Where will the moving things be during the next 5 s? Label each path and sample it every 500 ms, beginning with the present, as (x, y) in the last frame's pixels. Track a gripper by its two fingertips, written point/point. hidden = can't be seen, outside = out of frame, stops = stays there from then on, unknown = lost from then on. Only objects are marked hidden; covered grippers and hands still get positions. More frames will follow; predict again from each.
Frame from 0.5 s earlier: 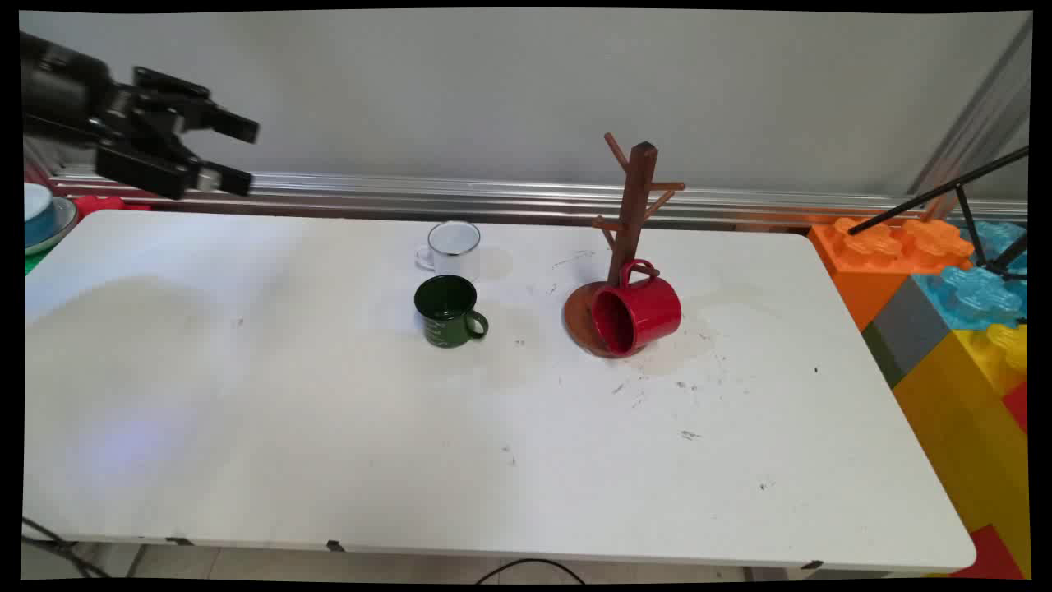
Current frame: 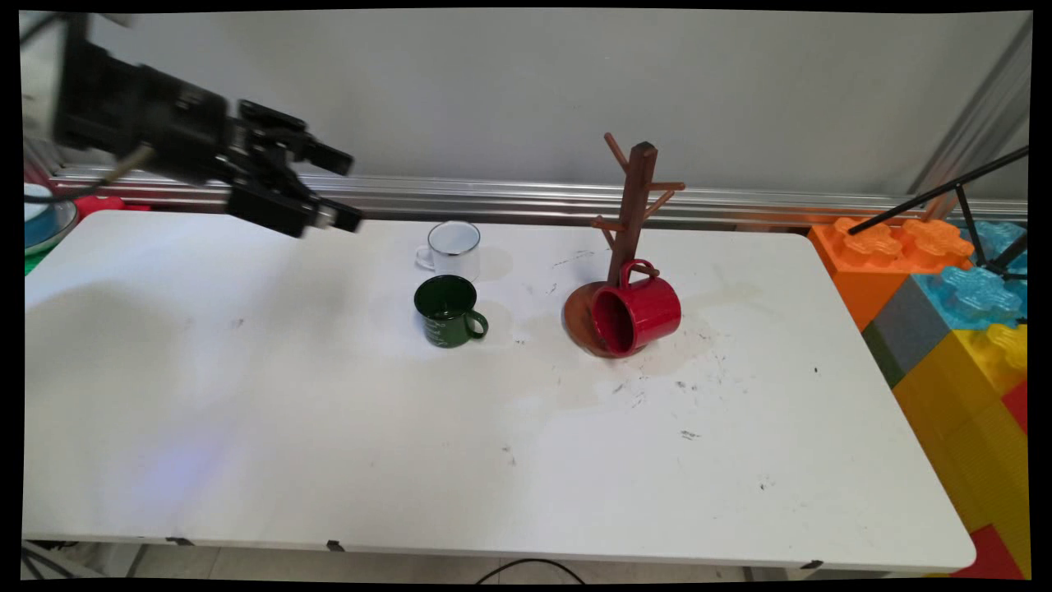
black robot gripper: (350, 164)/(360, 220) (436, 207)/(442, 247) (522, 250)/(523, 273) (593, 287)/(593, 297) (610, 301)/(616, 312) (625, 313)/(636, 325) (634, 317)/(652, 334) (644, 313)/(666, 332) (647, 316)/(665, 329) (646, 318)/(658, 327) (655, 318)/(663, 324)

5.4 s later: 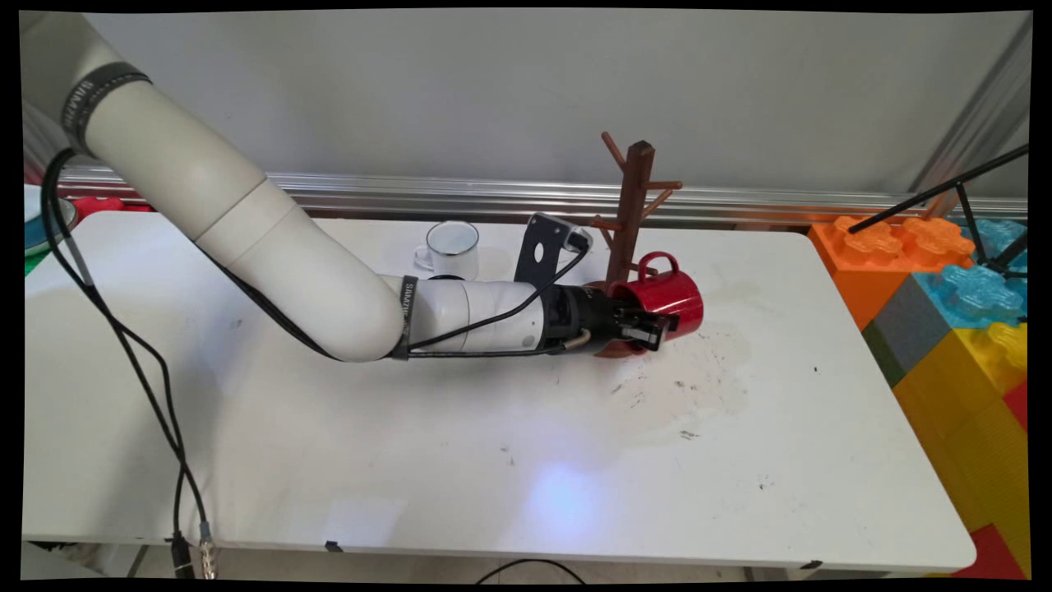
red mug: (659, 304) (661, 315) (649, 323) (623, 319) (568, 311) (514, 312) (475, 331) (448, 351) (429, 369) (429, 380) (436, 385)
black robot gripper: (669, 316)/(677, 322) (669, 328)/(676, 336) (657, 339)/(663, 348) (627, 339)/(631, 349) (565, 334)/(568, 344) (508, 336)/(508, 346) (466, 353)/(464, 363) (436, 372)/(431, 382) (415, 388)/(410, 398) (417, 398)/(412, 407) (427, 399)/(422, 419)

